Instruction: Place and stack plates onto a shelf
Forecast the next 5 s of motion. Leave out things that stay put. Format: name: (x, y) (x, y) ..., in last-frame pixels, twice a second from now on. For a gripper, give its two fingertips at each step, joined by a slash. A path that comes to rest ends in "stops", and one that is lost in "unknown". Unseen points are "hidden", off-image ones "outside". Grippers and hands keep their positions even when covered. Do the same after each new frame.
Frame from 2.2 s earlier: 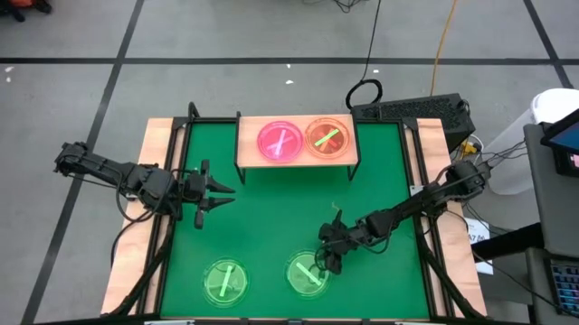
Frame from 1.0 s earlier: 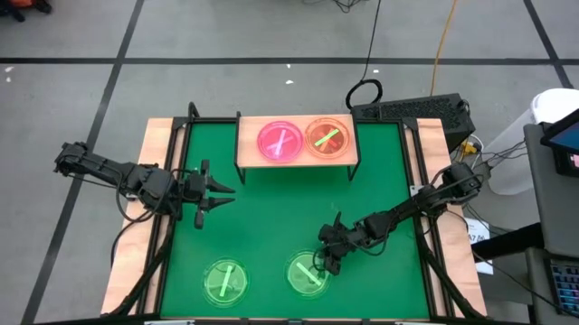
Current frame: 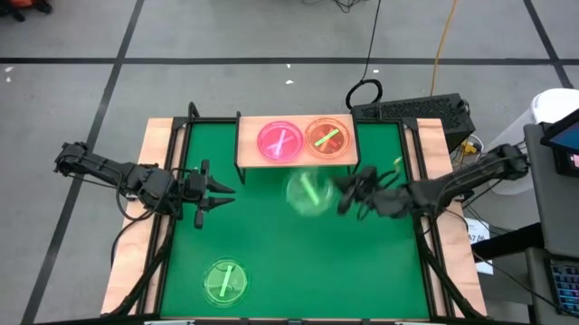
translucent green plate: (309, 191) (323, 135) (325, 137) stops
robot's left gripper: (236, 193)/(235, 200) (236, 192)/(235, 199) (236, 192)/(235, 199) (236, 192)/(235, 199) (237, 208)/(236, 216) (230, 253)/(227, 260) (218, 268)/(216, 275) (200, 295)/(196, 301) (211, 294)/(206, 298) (205, 303)/(201, 307) (212, 306)/(207, 311)
robot's right gripper: (328, 179)/(328, 179) (343, 129)/(343, 129) (347, 127)/(347, 127) (335, 128)/(342, 126) (331, 157)/(334, 149) (320, 207)/(321, 196) (319, 208)/(320, 198) (319, 210)/(321, 200) (319, 218)/(320, 207) (321, 222)/(321, 211) (321, 223)/(321, 212)

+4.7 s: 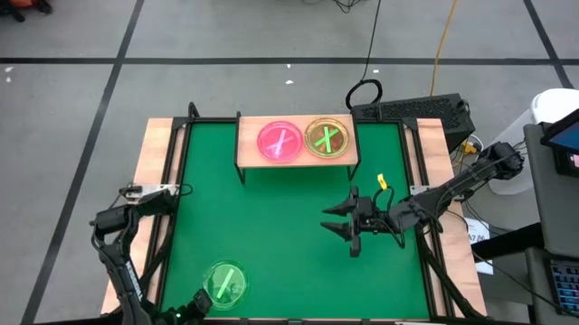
translucent green plate: (224, 284) (225, 284) (233, 276) (242, 264) (254, 237) (262, 191) (270, 151) (282, 136) stops
robot's left gripper: (208, 311)/(204, 316) (214, 303)/(209, 308) (218, 296)/(218, 297) (226, 283)/(226, 283) (239, 259)/(239, 259) (248, 208)/(248, 208) (259, 170)/(259, 170) (270, 153)/(270, 153) (272, 149)/(272, 149) (272, 151)/(270, 158) (274, 141)/(272, 148)

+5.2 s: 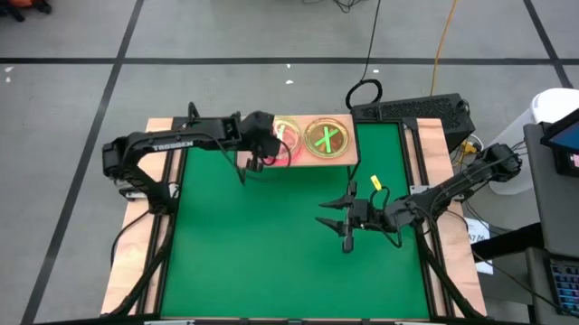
robot's left gripper: (275, 140)/(274, 146) (278, 153)/(276, 160) (278, 145)/(276, 151) (277, 134)/(277, 142) (240, 162)/(239, 171) (219, 176)/(217, 185) (220, 182)/(219, 190) (225, 188)/(224, 195) stops
robot's right gripper: (316, 217)/(318, 205) (316, 218)/(318, 206) (316, 218)/(318, 206) (324, 218)/(325, 206) (351, 203)/(352, 191) (371, 193)/(371, 182) stops

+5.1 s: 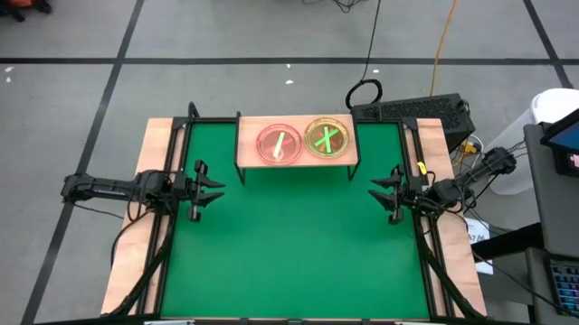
robot's right gripper: (369, 193)/(370, 184) (369, 193)/(370, 184) (368, 189)/(369, 180) (363, 179)/(367, 171) (369, 171)/(373, 163) (369, 164)/(373, 156) stops

